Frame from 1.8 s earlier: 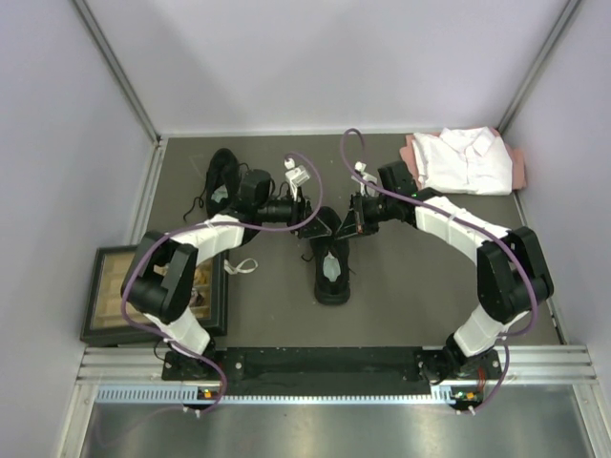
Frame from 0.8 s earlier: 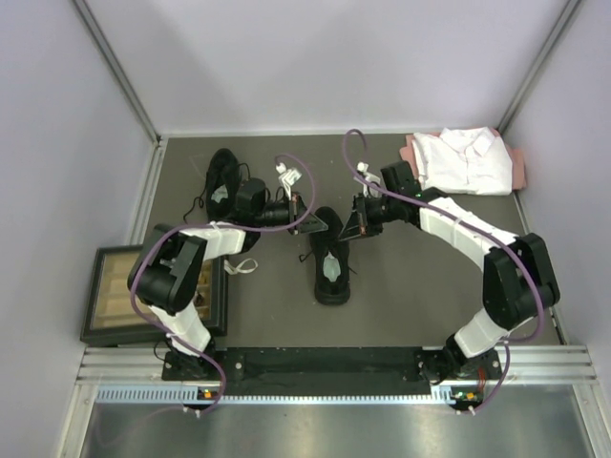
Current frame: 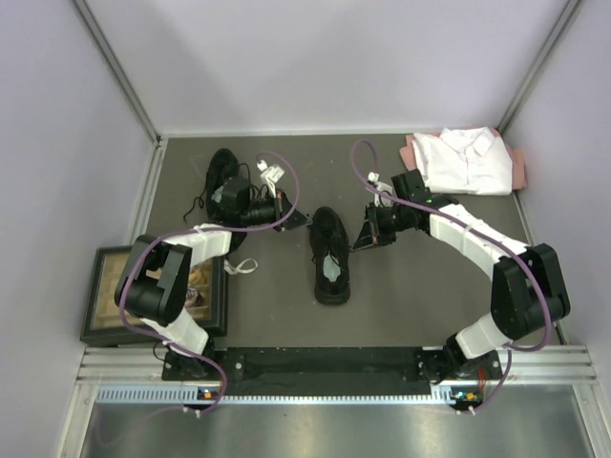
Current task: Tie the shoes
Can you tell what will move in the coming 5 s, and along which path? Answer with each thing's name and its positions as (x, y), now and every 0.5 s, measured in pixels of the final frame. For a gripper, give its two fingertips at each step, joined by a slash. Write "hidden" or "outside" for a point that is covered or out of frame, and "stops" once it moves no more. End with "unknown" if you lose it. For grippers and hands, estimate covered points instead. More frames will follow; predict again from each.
robot's left gripper: (311, 220)/(311, 220) (307, 223)/(307, 223) (306, 221)/(306, 221) (304, 221)/(309, 224) (294, 213)/(299, 226) (315, 236)/(313, 248) (314, 245)/(314, 245) (299, 248)/(299, 248) (294, 252)/(294, 252) (291, 260)/(291, 260) (291, 227)/(293, 236)
robot's right gripper: (354, 247)/(354, 247) (360, 247)/(360, 247) (365, 250)/(365, 250) (361, 252)/(361, 252) (359, 253)/(359, 253) (358, 252)/(359, 252) (355, 254)/(364, 253) (350, 238)/(357, 236) (341, 247)/(347, 244) (340, 248)/(342, 247) (341, 246)/(341, 246)

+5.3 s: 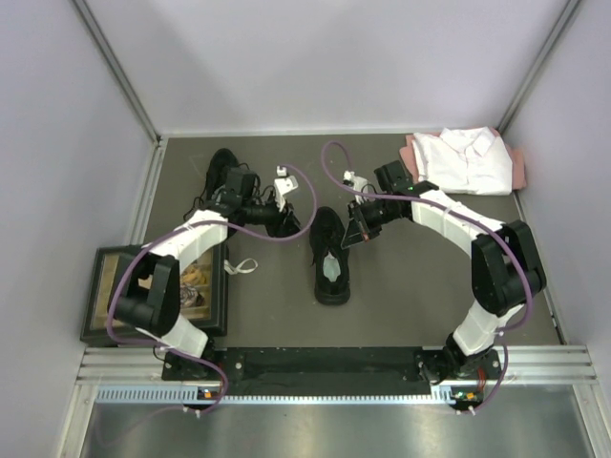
robot's left gripper: (301, 226)/(304, 232) (318, 242)/(320, 248) (320, 243)/(322, 251) (320, 244)/(322, 252) (321, 247)/(321, 248) (320, 247)/(322, 254) (323, 250)/(323, 252) (321, 253)/(321, 253) (312, 268)/(312, 268) (304, 257)/(307, 265) (318, 227)/(326, 234)

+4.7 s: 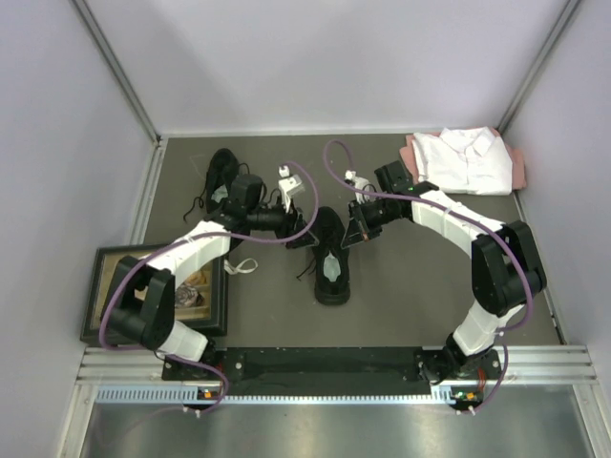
robot's left gripper: (312, 231)/(318, 241) (324, 230)/(332, 235) (331, 233)/(335, 234) (330, 234)/(336, 237) (332, 237)/(332, 237) (325, 227)/(325, 227) (320, 228)/(320, 228) (316, 229)/(316, 229) (316, 230)/(316, 230) (295, 217)/(301, 222) (299, 235)/(301, 247)
robot's right gripper: (342, 246)/(342, 246) (342, 247)/(342, 247) (342, 246)/(342, 246) (342, 246)/(342, 246) (342, 246)/(342, 246) (346, 249)/(346, 249) (350, 254)/(350, 254) (355, 257)/(355, 257) (357, 257)/(357, 257) (352, 253)/(353, 253) (351, 256)/(354, 254)

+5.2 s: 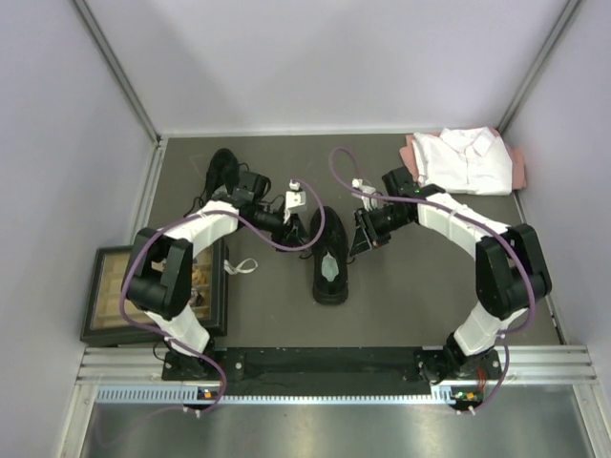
robot's left gripper: (308, 238)/(308, 249) (305, 243)/(305, 243) (291, 244)/(291, 244) (285, 246)/(285, 246) (291, 230)/(296, 238) (313, 224)/(325, 226) (320, 232)/(333, 231) (326, 230)/(337, 230) (331, 235)/(331, 235) (322, 231)/(322, 231) (320, 230)/(320, 230)
robot's right gripper: (350, 255)/(353, 254) (352, 254)/(355, 252) (348, 249)/(353, 248) (337, 251)/(342, 249) (338, 249)/(338, 249) (338, 245)/(338, 245) (338, 246)/(338, 246) (338, 245)/(338, 245) (339, 246)/(339, 246) (347, 251)/(347, 251) (347, 251)/(347, 251)

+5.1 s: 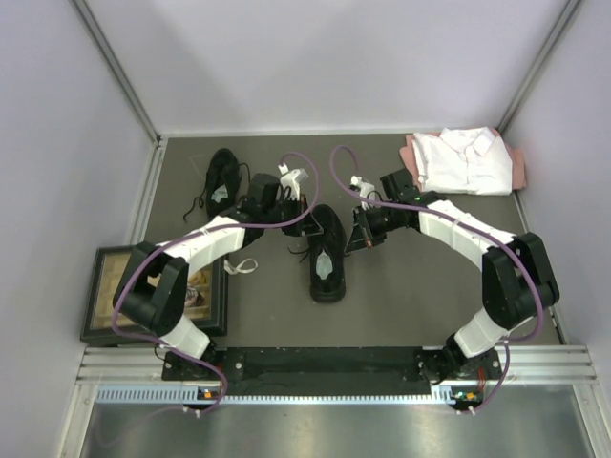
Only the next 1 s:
robot's left gripper: (320, 230)/(320, 230) (290, 209)/(310, 213) (241, 188)/(269, 194)
robot's right gripper: (347, 251)/(347, 251) (345, 232)/(358, 226) (388, 225)/(413, 216)

